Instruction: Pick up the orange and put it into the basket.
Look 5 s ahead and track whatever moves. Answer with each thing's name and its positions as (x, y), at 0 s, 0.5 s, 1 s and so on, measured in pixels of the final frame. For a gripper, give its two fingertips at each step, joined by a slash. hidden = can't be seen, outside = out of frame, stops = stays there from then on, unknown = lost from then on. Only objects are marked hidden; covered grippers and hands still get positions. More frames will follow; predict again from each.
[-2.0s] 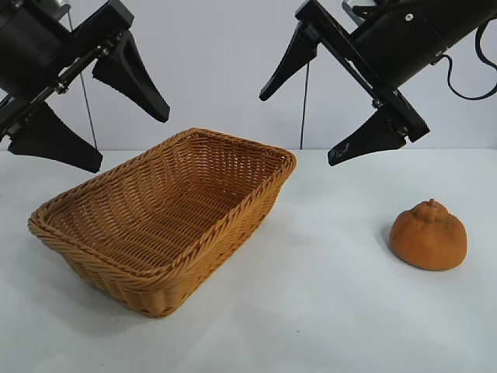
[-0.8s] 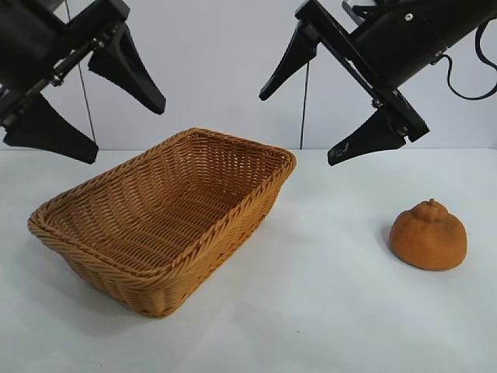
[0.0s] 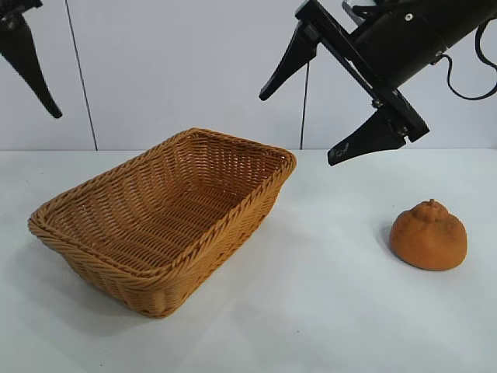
brown wicker basket: (162, 221) (162, 221) (162, 221) (162, 221) (174, 222) (188, 207) (198, 195) (211, 198) (214, 220) (214, 226) (214, 230)
robot's left gripper: outside/(39, 132) (25, 215)/(86, 171) (46, 272)/(100, 233) (84, 292)/(129, 254) (91, 292)/(111, 276) (100, 262)/(107, 257) (70, 203)/(77, 199) (86, 210)/(93, 208) (113, 232)/(119, 230) (117, 234)/(123, 232) (105, 234)/(142, 225)

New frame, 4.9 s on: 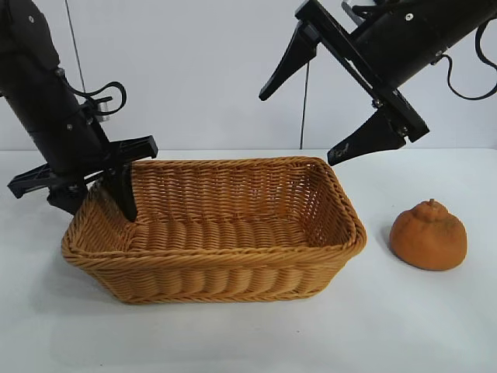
robot's left gripper: (112, 232)/(133, 227) (93, 221)/(140, 209) (31, 157)/(81, 152) outside/(7, 138) outside outside outside stops
robot's right gripper: (276, 118)/(318, 157) (276, 118)/(318, 157) (276, 118)/(318, 157) (276, 118)/(318, 157) (276, 118)/(318, 157) (276, 118)/(318, 157) (276, 118)/(318, 157) (275, 118)/(318, 157) (275, 119)/(318, 157) (275, 119)/(318, 157) (324, 138)/(375, 159)

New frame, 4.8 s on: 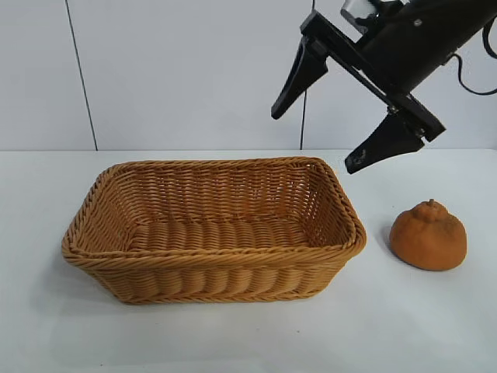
orange with knobbed top: (428, 236) (428, 236) (428, 236) (427, 236) (426, 237) (428, 234) (427, 195) (338, 141) (218, 141) (214, 202) (225, 225)
robot's right gripper: (289, 134)/(335, 166) (375, 135)/(430, 146) (411, 175)/(466, 187) (414, 230)/(468, 238) (409, 249)/(461, 256) (420, 253)/(449, 258) (424, 215)/(429, 216) (346, 126)/(352, 127) (210, 152)/(215, 153) (195, 207)/(223, 209) (203, 157)/(251, 155)

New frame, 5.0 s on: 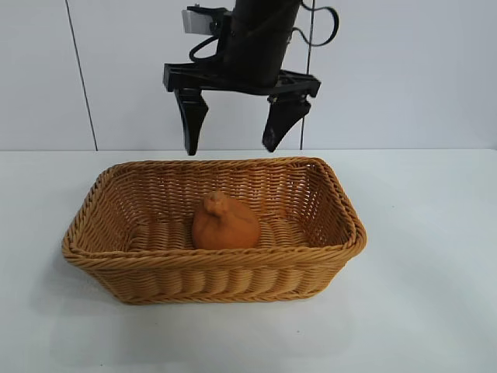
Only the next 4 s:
robot's right gripper: (203, 157)/(251, 155) (319, 125)/(363, 121) (398, 117)/(444, 120) (419, 121)/(469, 123) outside outside stops

